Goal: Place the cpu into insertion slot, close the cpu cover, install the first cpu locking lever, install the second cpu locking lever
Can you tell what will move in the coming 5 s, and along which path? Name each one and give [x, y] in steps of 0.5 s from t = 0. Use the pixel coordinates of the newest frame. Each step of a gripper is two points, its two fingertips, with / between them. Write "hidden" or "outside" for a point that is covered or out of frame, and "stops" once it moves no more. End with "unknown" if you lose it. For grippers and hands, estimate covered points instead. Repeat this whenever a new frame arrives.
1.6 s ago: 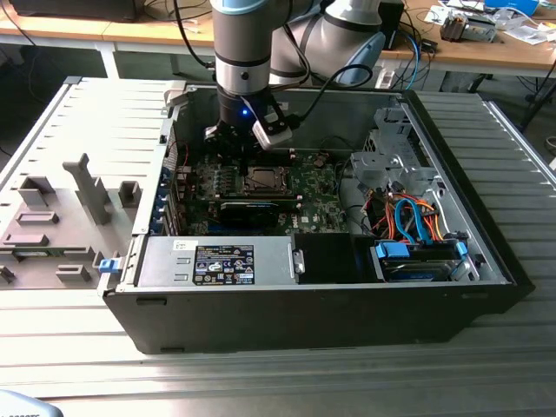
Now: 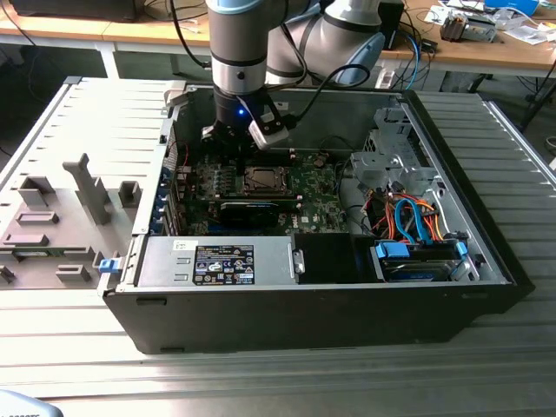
gripper: [242, 175]/[241, 175] [241, 175]/[241, 175] [239, 175]/[239, 175] [239, 174]/[239, 174] [239, 174]/[239, 174] [238, 172]/[238, 172] [236, 169]/[236, 169] [234, 164]/[234, 164] [231, 160]/[231, 160] [230, 157]/[230, 157] [230, 155]/[230, 155]

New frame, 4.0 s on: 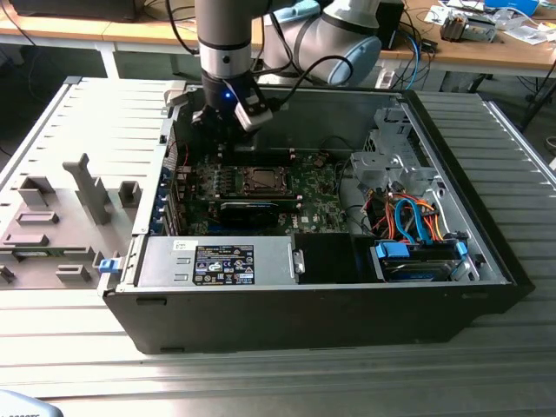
hooked metal CPU locking lever: [241, 154] [242, 154] [243, 154] [243, 154] [244, 154] [246, 154] [249, 155] [257, 157] stops

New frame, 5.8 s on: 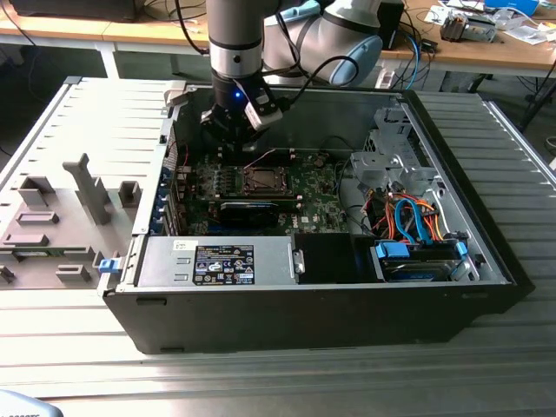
gripper: [239, 159]/[238, 159] [239, 159]/[238, 159] [239, 160]/[238, 160] [239, 160]/[238, 160] [239, 161]/[239, 161] [241, 163]/[241, 163] [244, 164]/[244, 164] [247, 164]/[246, 164] [249, 164]/[249, 164] [253, 164]/[252, 164] [256, 165]/[256, 165]

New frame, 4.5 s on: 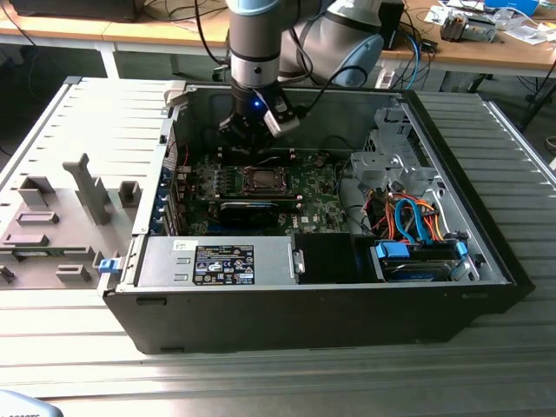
gripper: [253, 164]/[252, 164] [256, 165]/[256, 165] [260, 165]/[259, 165] [262, 166]/[262, 166] [265, 167]/[265, 167] [267, 167]/[267, 167] [269, 165]/[268, 165] [269, 161]/[269, 161] [269, 168]/[269, 168] [270, 178]/[270, 178] [270, 177]/[270, 177]

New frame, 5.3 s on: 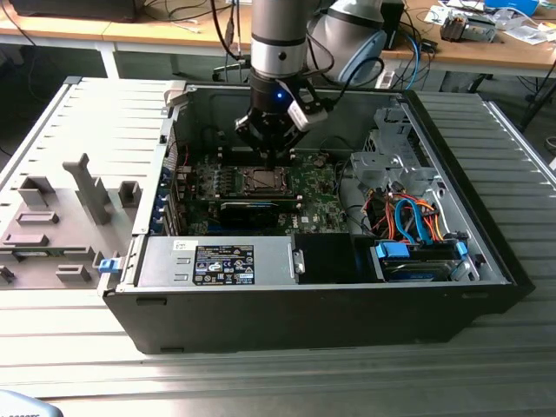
gripper: [271, 171]/[271, 171] [272, 161]/[271, 161] [272, 160]/[271, 160] [272, 161]/[271, 161] [272, 167]/[272, 167] [272, 173]/[272, 173] [269, 174]/[268, 174] [261, 177]/[261, 177] [253, 182]/[253, 182] [249, 181]/[248, 181] [246, 181]/[246, 181]

